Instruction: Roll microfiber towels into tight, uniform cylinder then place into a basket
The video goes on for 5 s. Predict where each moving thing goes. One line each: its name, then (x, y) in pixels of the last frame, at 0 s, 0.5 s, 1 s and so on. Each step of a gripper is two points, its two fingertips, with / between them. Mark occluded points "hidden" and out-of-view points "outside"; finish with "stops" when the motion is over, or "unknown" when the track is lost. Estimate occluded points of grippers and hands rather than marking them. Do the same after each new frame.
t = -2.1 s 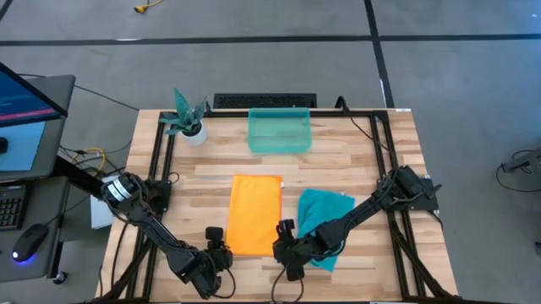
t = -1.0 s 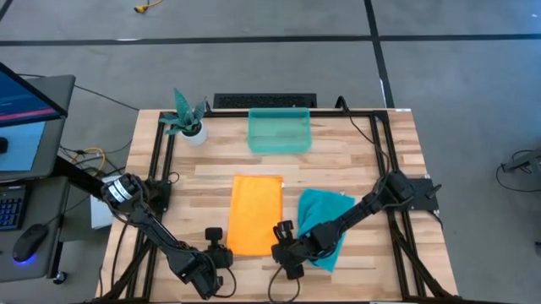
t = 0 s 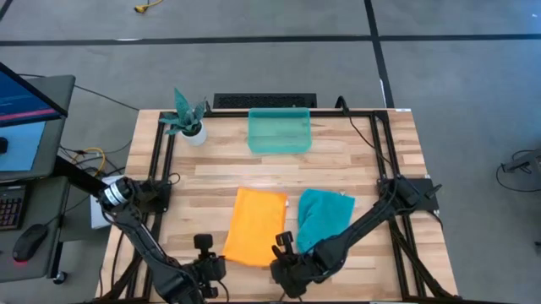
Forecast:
orange microfiber towel: (255, 227) (258, 222) (260, 217) stops
robot's left gripper: (224, 256)/(224, 256) (226, 235)/(226, 235) (230, 208)/(230, 208) (232, 199)/(232, 200) (233, 203)/(233, 203) (233, 200)/(235, 206) (232, 207)/(235, 215) (243, 215)/(246, 223) stops
robot's right gripper: (274, 263)/(274, 263) (280, 238)/(280, 238) (283, 213)/(283, 213) (282, 206)/(282, 206) (282, 207)/(282, 207) (282, 206)/(282, 206) (283, 206)/(283, 205) (283, 208)/(284, 206) (283, 209)/(284, 206) (289, 204)/(291, 199) (307, 193)/(310, 188)

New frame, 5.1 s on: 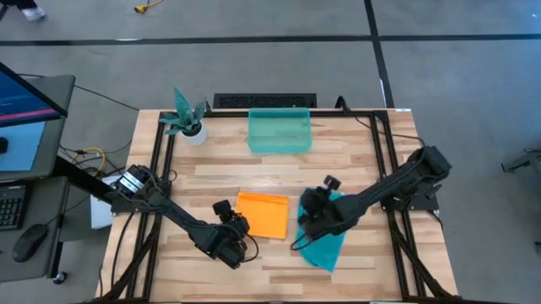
robot's left gripper: (241, 213)/(244, 221) (240, 216)/(243, 224) (238, 218)/(242, 225) (237, 208)/(242, 216) (237, 200)/(241, 208) (232, 200)/(236, 207) (234, 205)/(238, 213) (237, 219)/(240, 227) (239, 210)/(240, 213) (243, 213)/(243, 214) (240, 208)/(240, 208)
robot's right gripper: (305, 195)/(308, 190) (277, 210)/(279, 205) stops

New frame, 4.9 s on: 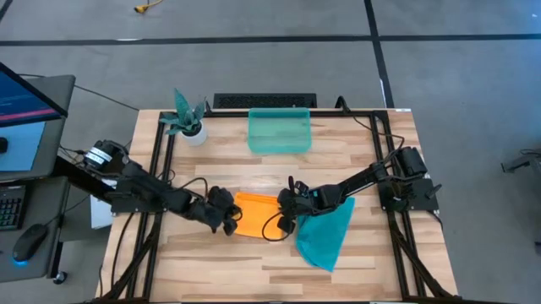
robot's left gripper: (241, 209)/(241, 210) (239, 208)/(239, 209) (237, 207)/(238, 208) (241, 212)/(242, 213) (235, 232)/(235, 233) (230, 238)/(230, 238) (233, 221)/(233, 221) (240, 220)/(240, 224) (235, 227)/(234, 239) stops
robot's right gripper: (278, 209)/(280, 204) (278, 209)/(280, 204) (278, 208)/(280, 203) (277, 209)/(279, 204) (285, 226)/(286, 220) (285, 237)/(285, 230) (284, 213)/(285, 207) (279, 213)/(281, 204) (276, 234)/(277, 218) (276, 243)/(276, 228) (276, 244)/(276, 229)

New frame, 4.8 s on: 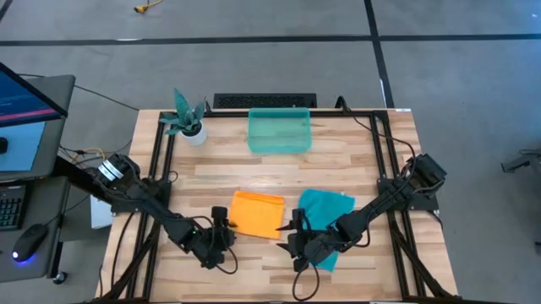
robot's right gripper: (276, 245)/(276, 230) (274, 239)/(273, 224) (276, 245)/(275, 230) (277, 249)/(276, 235) (270, 247)/(269, 233) (272, 241)/(272, 227) (273, 245)/(272, 232) (273, 244)/(273, 231) (273, 244)/(273, 233) (274, 244)/(274, 234) (273, 244)/(273, 243)

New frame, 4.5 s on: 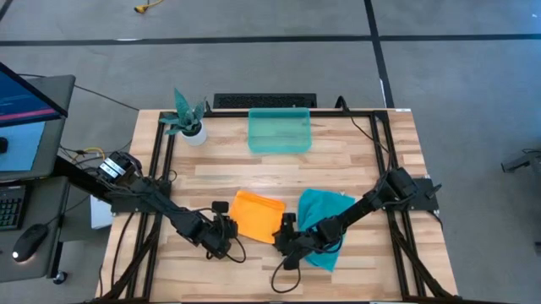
orange microfiber towel: (255, 217) (254, 221) (252, 225) (253, 221) (253, 214) (252, 211) (251, 209) stops
robot's left gripper: (233, 223)/(233, 228) (231, 230)/(231, 230) (231, 242)/(231, 243) (230, 234)/(231, 235) (232, 232)/(233, 233) (234, 231)/(234, 232) (234, 230)/(235, 233) (233, 229)/(234, 236) (242, 242)/(242, 249) (244, 230)/(244, 236) (240, 220)/(241, 226)
robot's right gripper: (274, 244)/(274, 234) (273, 244)/(273, 243) (272, 247)/(272, 247) (275, 237)/(275, 237) (276, 224)/(276, 224) (275, 219)/(275, 219) (276, 216)/(276, 215) stops

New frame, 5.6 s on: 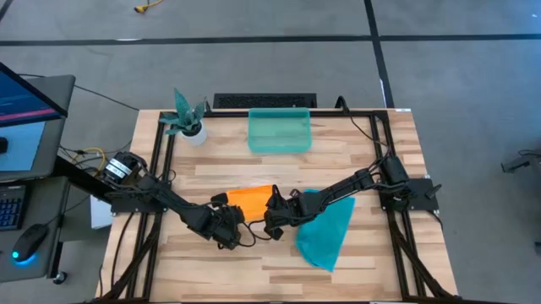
robot's right gripper: (277, 214)/(277, 214) (277, 214)/(277, 214) (277, 214)/(277, 214) (277, 214)/(277, 214) (276, 216)/(278, 212) (277, 213)/(280, 206) (274, 230)/(273, 223) (270, 224)/(268, 213) (273, 216)/(273, 205) stops

